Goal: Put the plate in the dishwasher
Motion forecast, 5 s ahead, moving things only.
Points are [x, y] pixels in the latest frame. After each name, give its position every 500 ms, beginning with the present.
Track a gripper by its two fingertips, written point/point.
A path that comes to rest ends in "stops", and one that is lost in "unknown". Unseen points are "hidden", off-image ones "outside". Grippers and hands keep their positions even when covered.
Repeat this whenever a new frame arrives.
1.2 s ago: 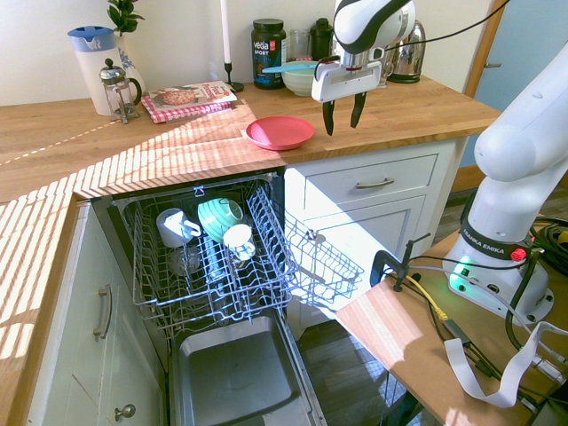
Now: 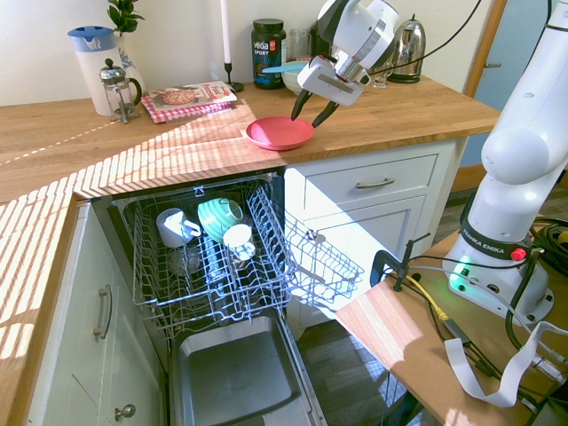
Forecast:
pink plastic plate: [280, 132] [279, 133] [275, 134] [268, 136] [264, 138] [260, 118] [241, 53] [173, 157] [175, 205] [187, 237] [189, 259]
robot gripper: [293, 120]/[313, 127] [288, 126]/[310, 130] [288, 128]/[305, 131] [289, 131]/[300, 132] [289, 134]/[295, 133] [282, 107]/[286, 106] [261, 33]/[264, 32] [177, 122]/[180, 120] [162, 176]/[165, 174] [165, 214]/[168, 211] [171, 234]/[174, 231]

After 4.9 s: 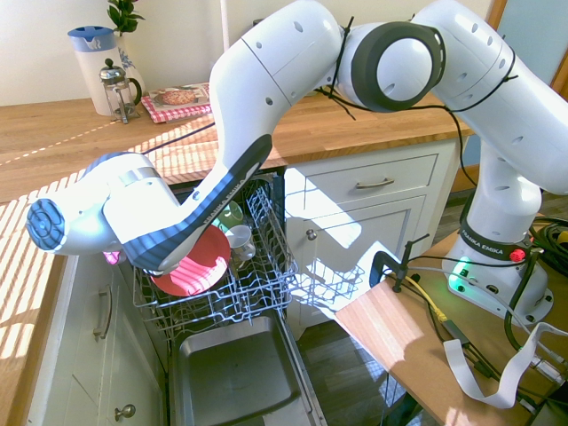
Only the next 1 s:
pink plastic plate: [189, 258] [188, 262] [203, 280]
robot gripper: [169, 234]/[171, 232] [176, 234]/[180, 230] [178, 231]/[176, 212]

